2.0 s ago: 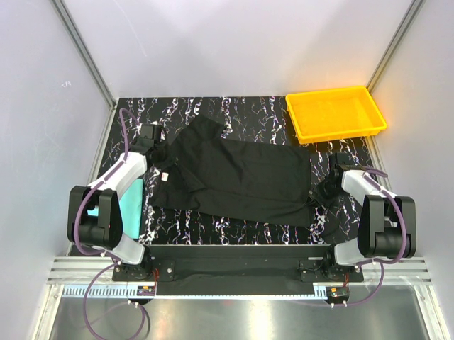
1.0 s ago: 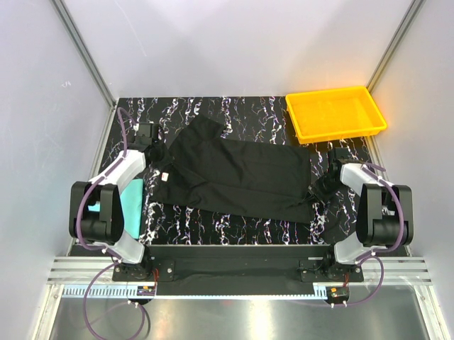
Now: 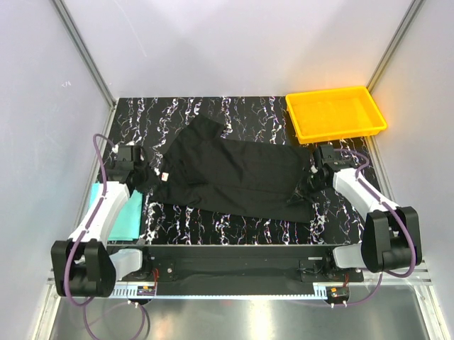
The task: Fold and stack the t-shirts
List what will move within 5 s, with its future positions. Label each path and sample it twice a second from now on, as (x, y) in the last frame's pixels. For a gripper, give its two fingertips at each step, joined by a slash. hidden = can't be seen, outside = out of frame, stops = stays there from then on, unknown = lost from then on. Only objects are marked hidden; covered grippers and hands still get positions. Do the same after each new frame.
left gripper: (153, 191)/(160, 184) (153, 196)/(160, 189) (153, 199)/(159, 194) (155, 199)/(158, 197) (158, 204)/(160, 201) (161, 206)/(165, 202) (176, 202)/(182, 197) (190, 199)/(197, 192) (193, 198)/(198, 193) (200, 187)/(206, 185) (206, 174)/(215, 172)
right gripper: (287, 201)/(297, 206) (290, 206)/(299, 210) (294, 210)/(302, 213) (300, 209)/(304, 212) (303, 200)/(309, 206) (307, 202)/(315, 209) (303, 194)/(315, 204) (299, 186)/(315, 199) (297, 188)/(314, 200) (296, 189)/(313, 201) (290, 186)/(307, 198)

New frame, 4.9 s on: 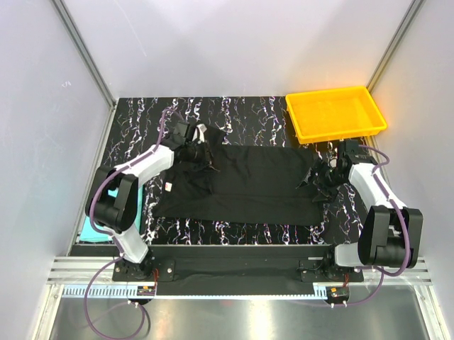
left gripper: (211, 172)/(220, 171) (175, 185)/(185, 179) (175, 194)/(182, 190) (176, 198)/(180, 195) (176, 198)/(180, 195) (170, 165)/(177, 161) (165, 144)/(176, 138) (165, 151)/(178, 144) (168, 145)/(181, 140) (171, 147)/(182, 142) (176, 148)/(184, 144)
right gripper: (296, 188)/(313, 200) (247, 178)/(264, 183) (207, 181)/(219, 180) (206, 182)/(214, 180) (214, 178)/(219, 177) (258, 152)/(266, 157) (295, 135)/(305, 143) (306, 137)/(315, 144) (306, 140)/(316, 150) (305, 144)/(314, 150) (306, 145)/(313, 150)

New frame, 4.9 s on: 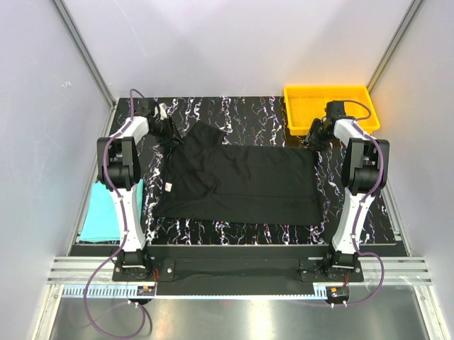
black t-shirt: (236, 180) (236, 180) (236, 180) (238, 181) (238, 183) (238, 188) (238, 192) stops
left gripper: (176, 148)/(184, 144) (180, 146)/(183, 144) (178, 144)/(180, 142) (177, 145)/(179, 144) (176, 148)/(178, 147) (171, 157)/(174, 156) (168, 166)/(170, 165) (167, 174)/(169, 172) (166, 179)/(168, 177) (166, 180)/(171, 178) (169, 174)/(178, 168)
right gripper: (306, 145)/(314, 150) (309, 147)/(311, 149) (310, 149)/(313, 151) (312, 150)/(315, 151) (313, 155)/(316, 156) (315, 163)/(318, 165) (316, 171)/(319, 173) (316, 175)/(319, 178) (317, 178)/(319, 180) (305, 176)/(311, 180) (270, 166)/(282, 170)

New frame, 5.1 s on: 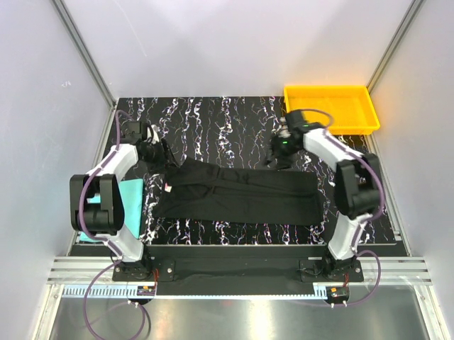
left gripper: (169, 173)/(179, 167) (172, 173)/(184, 168) (174, 176)/(184, 173) (178, 180)/(182, 178) (178, 187)/(182, 185) (175, 188)/(178, 186) (174, 188)/(177, 186) (173, 188)/(176, 186) (172, 189)/(176, 186) (170, 190)/(178, 186) (169, 182)/(179, 178)
right gripper: (265, 164)/(278, 169) (217, 164)/(229, 168) (211, 171)/(219, 176) (208, 174)/(216, 178) (209, 176)/(217, 181) (210, 178)/(218, 183) (210, 178)/(218, 183) (210, 178)/(218, 183) (210, 181)/(218, 186) (211, 187)/(219, 191) (211, 186)/(218, 190)

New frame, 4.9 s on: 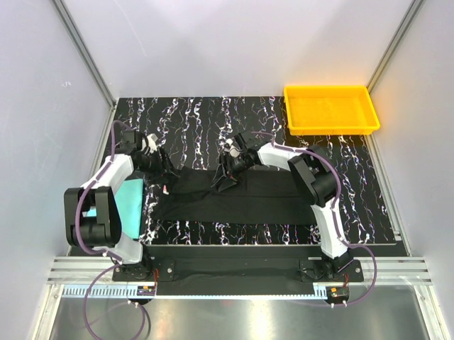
black t-shirt: (238, 196) (238, 196) (239, 197) (239, 197) (239, 197) (239, 197) (239, 197) (239, 197) (246, 194) (253, 192) (254, 192)
left gripper: (169, 181)/(179, 176) (170, 188)/(179, 186) (174, 198)/(178, 197) (171, 190)/(181, 185) (170, 183)/(181, 179) (170, 184)/(180, 180) (186, 182)/(197, 179) (197, 189)/(204, 186) (201, 183)/(209, 180) (199, 176)/(211, 173) (198, 179)/(208, 176)
right gripper: (211, 187)/(219, 191) (208, 179)/(216, 184) (213, 178)/(219, 181) (211, 176)/(217, 178) (211, 177)/(218, 180) (214, 177)/(221, 180) (260, 181)/(270, 184) (297, 188)/(306, 193) (307, 184)/(316, 191) (315, 178)/(326, 187) (305, 171)/(322, 182)

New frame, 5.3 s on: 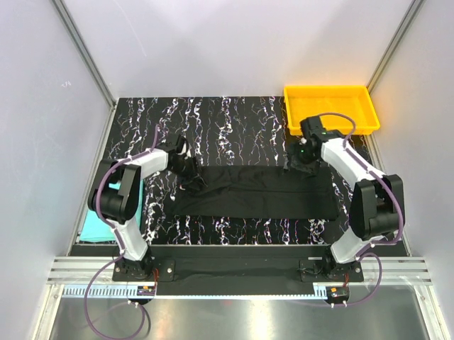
black t-shirt: (254, 192) (245, 174) (243, 167) (240, 167) (233, 172) stops
left gripper: (199, 190)/(206, 186) (195, 153)/(201, 150) (200, 137)/(207, 132) (207, 126)/(214, 119) (221, 123)/(228, 117) (219, 126)/(229, 118) (207, 198)/(218, 193) (199, 229)/(215, 221) (207, 231)/(220, 225) (212, 234)/(220, 230) (214, 235)/(217, 233)
right gripper: (284, 170)/(304, 176) (266, 169)/(287, 169) (259, 178)/(279, 178) (246, 189)/(264, 192) (221, 195)/(238, 201) (221, 190)/(238, 197) (250, 209)/(267, 214) (263, 218)/(279, 224) (262, 218)/(275, 224) (263, 221)/(271, 225) (265, 225)/(269, 227)

